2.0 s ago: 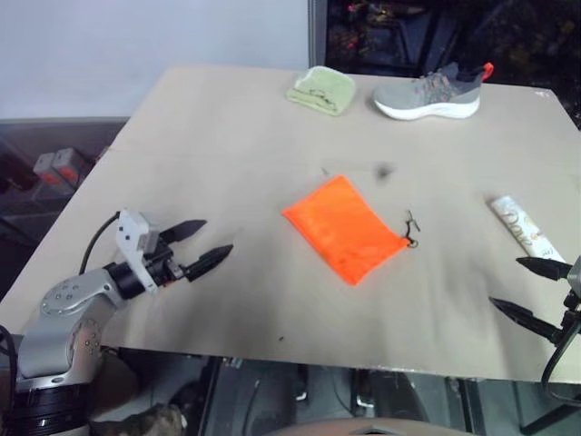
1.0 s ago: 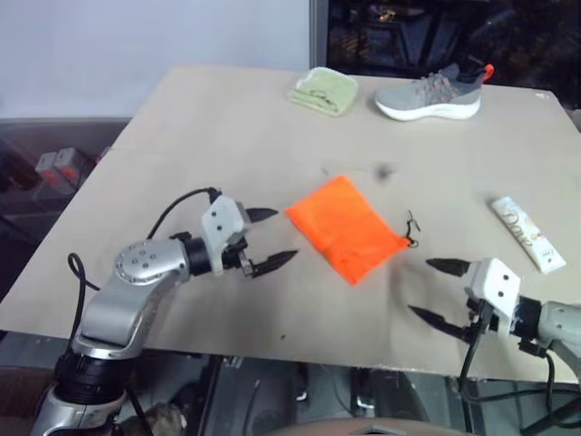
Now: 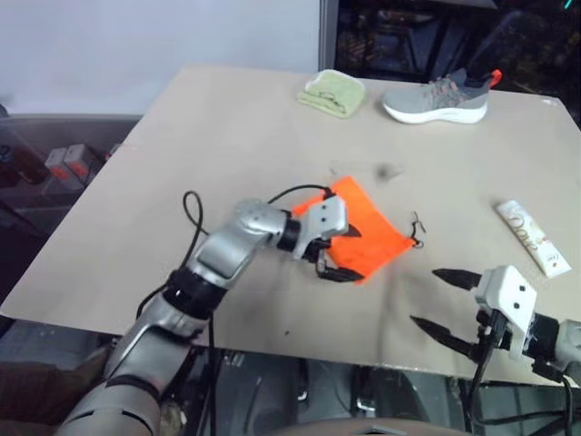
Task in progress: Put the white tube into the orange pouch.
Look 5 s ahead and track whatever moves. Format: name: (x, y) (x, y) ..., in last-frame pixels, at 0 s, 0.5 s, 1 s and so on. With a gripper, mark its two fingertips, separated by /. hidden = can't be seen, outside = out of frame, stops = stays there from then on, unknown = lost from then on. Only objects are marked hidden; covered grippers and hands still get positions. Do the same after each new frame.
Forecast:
white tube: (529, 235) (529, 235) (526, 234) (522, 233) (522, 233) (522, 233) (522, 233) (522, 233) (524, 231) (433, 290) (420, 283)
left gripper: (362, 236)/(365, 277) (352, 241)/(353, 252) (341, 231)/(342, 238) (330, 221)/(330, 224) (328, 236)/(323, 258) (340, 239)/(326, 261) (340, 246)/(337, 253) (346, 221)/(344, 228) (347, 211)/(347, 217) (351, 203)/(351, 210) (345, 217)/(345, 224)
right gripper: (431, 271)/(409, 316) (438, 263)/(412, 306) (464, 246)/(434, 276) (490, 229)/(456, 246) (505, 232)/(472, 250) (517, 225)/(482, 240) (526, 226)/(488, 242) (530, 222)/(496, 233) (527, 223)/(511, 231) (440, 281)/(423, 290) (426, 273)/(410, 282)

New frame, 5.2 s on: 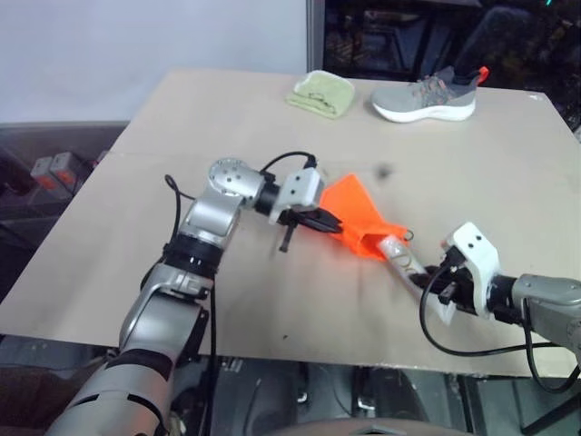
orange drawstring pouch: (355, 218) (345, 218) (334, 214) (333, 211) (332, 211) (327, 216) (311, 217) (305, 218) (304, 223) (308, 224) (311, 226)
white tube: (418, 278) (387, 256) (370, 235) (376, 238) (385, 242) (379, 226) (340, 217) (324, 220) (318, 230) (323, 234) (328, 239)
left gripper: (342, 223)/(342, 231) (354, 234)/(353, 241) (346, 227)/(345, 235) (335, 210)/(337, 218) (339, 204)/(340, 213) (353, 216)/(352, 224) (340, 216)/(341, 224) (325, 224)/(326, 232) (310, 240)/(310, 248) (314, 242)/(315, 250) (318, 245)/(319, 253)
right gripper: (423, 268)/(408, 277) (388, 248)/(378, 256) (379, 222)/(369, 235) (389, 216)/(371, 235) (393, 243)/(375, 265) (392, 228)/(378, 243) (360, 215)/(350, 229) (357, 206)/(350, 221) (363, 199)/(346, 217) (356, 202)/(344, 217) (349, 205)/(343, 216)

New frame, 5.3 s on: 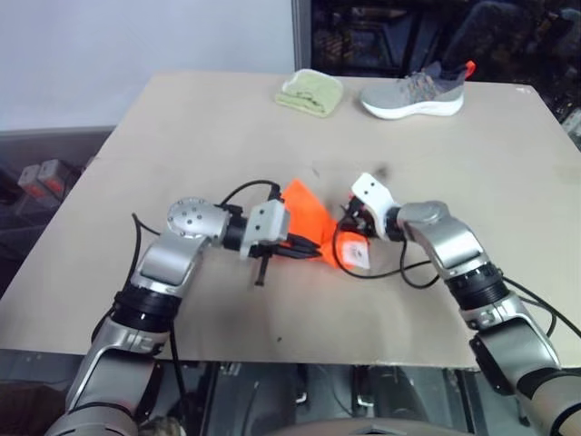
orange drawstring pouch: (313, 227) (315, 229) (316, 230) (321, 208) (329, 171) (337, 138) (347, 148) (358, 158) (364, 167) (361, 169) (348, 153)
white tube: (331, 242) (334, 240) (337, 241) (339, 214) (341, 167) (344, 130) (350, 143) (356, 156) (357, 166) (350, 167) (337, 141)
left gripper: (320, 246)/(321, 254) (321, 249)/(323, 257) (324, 248)/(325, 256) (324, 230)/(330, 242) (320, 200)/(334, 220) (312, 169)/(334, 197) (340, 110)/(359, 135) (368, 51)/(384, 74) (392, 7)/(406, 25) (399, 19)/(403, 25) (364, 85)/(367, 90)

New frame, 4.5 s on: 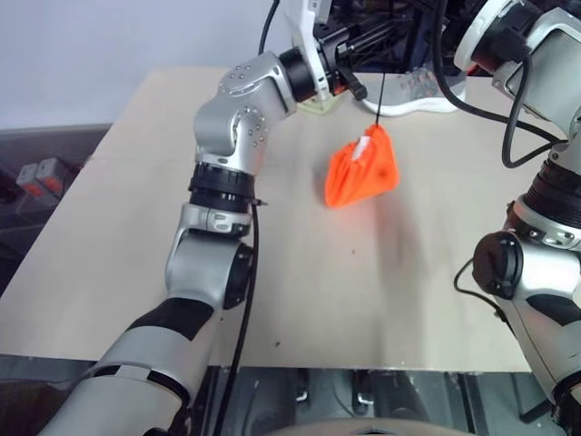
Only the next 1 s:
orange drawstring pouch: (361, 169) (348, 153) (339, 142)
white tube: (350, 167) (337, 141) (326, 132)
left gripper: (399, 19)/(403, 25) (364, 85)/(367, 90) (349, 76)/(352, 80)

